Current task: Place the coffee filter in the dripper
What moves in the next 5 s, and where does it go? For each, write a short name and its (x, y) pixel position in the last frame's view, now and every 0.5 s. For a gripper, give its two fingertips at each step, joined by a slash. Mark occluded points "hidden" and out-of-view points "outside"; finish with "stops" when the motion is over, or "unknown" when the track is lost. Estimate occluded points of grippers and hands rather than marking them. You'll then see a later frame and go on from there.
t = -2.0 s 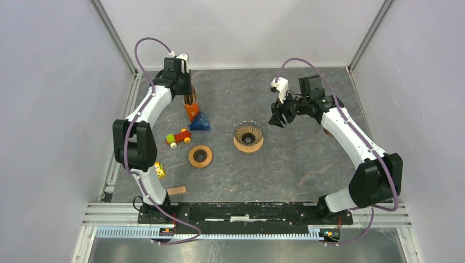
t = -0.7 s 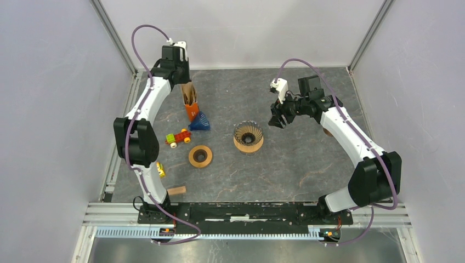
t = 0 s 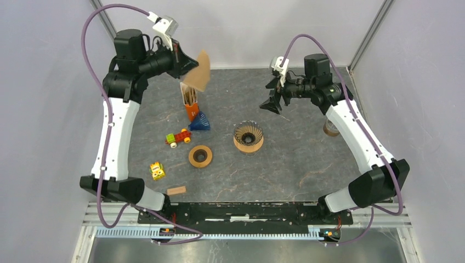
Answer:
brown paper coffee filter: (198, 72) (229, 112) (235, 117) (238, 115) (236, 111) (233, 110) (233, 112) (232, 113) (233, 114) stops
robot's left gripper: (199, 64)/(199, 64) (232, 106)/(232, 106) (237, 110)/(237, 110) (237, 108)/(238, 118) (235, 110)/(235, 110) (233, 113)/(233, 113) (232, 115)/(232, 115) (232, 115)/(232, 115) stops
robot's right gripper: (260, 106)/(265, 87) (250, 138)/(246, 114) (242, 129)/(242, 129) (242, 121)/(242, 121) (249, 127)/(248, 114) (250, 132)/(248, 123) (248, 129)/(246, 123) (246, 126)/(245, 125) (245, 126)/(245, 126) (246, 134)/(246, 134) (244, 134)/(244, 133)

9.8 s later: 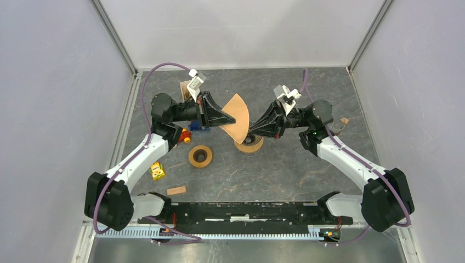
brown paper coffee filter: (235, 118) (235, 118) (235, 119) (235, 119) (234, 118) (246, 94) (259, 88) (264, 89) stops
robot's left gripper: (236, 119)/(236, 119) (236, 120)/(236, 120) (236, 120)/(236, 120) (236, 121)/(236, 121) (235, 115)/(235, 119) (223, 84)/(234, 91) (237, 92)/(253, 96) (247, 87)/(262, 91) (248, 89)/(263, 93) (250, 89)/(265, 92) (252, 90)/(263, 93)
robot's right gripper: (246, 131)/(246, 131) (246, 131)/(246, 130) (246, 130)/(246, 129) (243, 129)/(243, 128) (241, 125)/(241, 125) (252, 103)/(252, 103) (264, 96)/(264, 96) stops

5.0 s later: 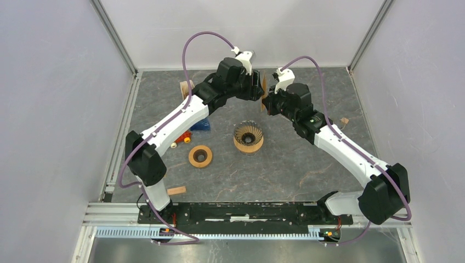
brown paper coffee filter: (264, 92) (263, 92) (264, 92) (263, 92) (263, 93) (264, 93) (264, 93) (264, 93) (265, 93) (264, 95) (263, 101)
robot's left gripper: (252, 90)/(263, 93) (256, 90)/(264, 92) (256, 92)/(263, 94) (259, 93)/(260, 93) (258, 96)/(258, 96) (257, 95)/(257, 95) (258, 95)/(258, 95) (259, 97)/(259, 97) (257, 97)/(257, 97) (256, 97)/(259, 98) (243, 89)/(260, 94)

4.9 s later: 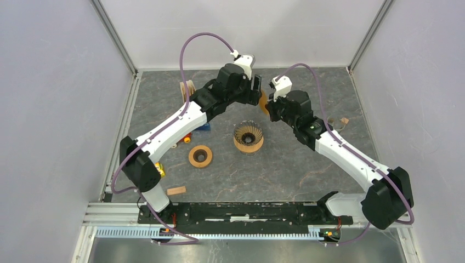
brown paper coffee filter: (264, 101) (261, 102) (258, 105) (256, 109) (255, 112) (254, 114) (253, 115) (251, 115) (251, 113) stops
robot's left gripper: (245, 90)/(261, 94) (243, 89)/(258, 97) (243, 90)/(257, 102) (243, 89)/(254, 108) (243, 92)/(251, 110) (247, 101)/(251, 117) (247, 103)/(250, 113) (248, 106)/(248, 107) (247, 107)/(247, 107) (248, 105)/(248, 105) (249, 103)/(249, 103)
robot's right gripper: (266, 105)/(266, 105) (263, 105)/(263, 105) (262, 105)/(262, 105) (259, 110)/(259, 110) (259, 112)/(259, 112) (259, 111)/(259, 111) (258, 111)/(258, 111) (257, 112)/(257, 112) (255, 113)/(259, 109) (257, 112)/(267, 105) (256, 111)/(266, 107)

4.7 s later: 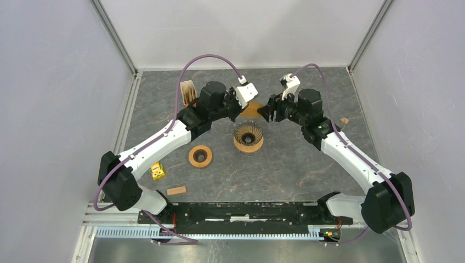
brown paper coffee filter: (251, 110) (253, 111) (254, 113) (254, 112) (253, 113) (253, 114) (254, 114) (253, 116) (253, 116) (252, 116) (255, 120)
robot's right gripper: (258, 110)/(268, 105) (256, 112)/(265, 110) (259, 110)/(262, 109) (261, 109)/(261, 109) (257, 111)/(263, 109) (256, 112)/(259, 111) (258, 112)/(260, 111) (256, 113)/(261, 111) (256, 111)/(257, 111) (254, 115)/(263, 109) (266, 109)/(275, 90)

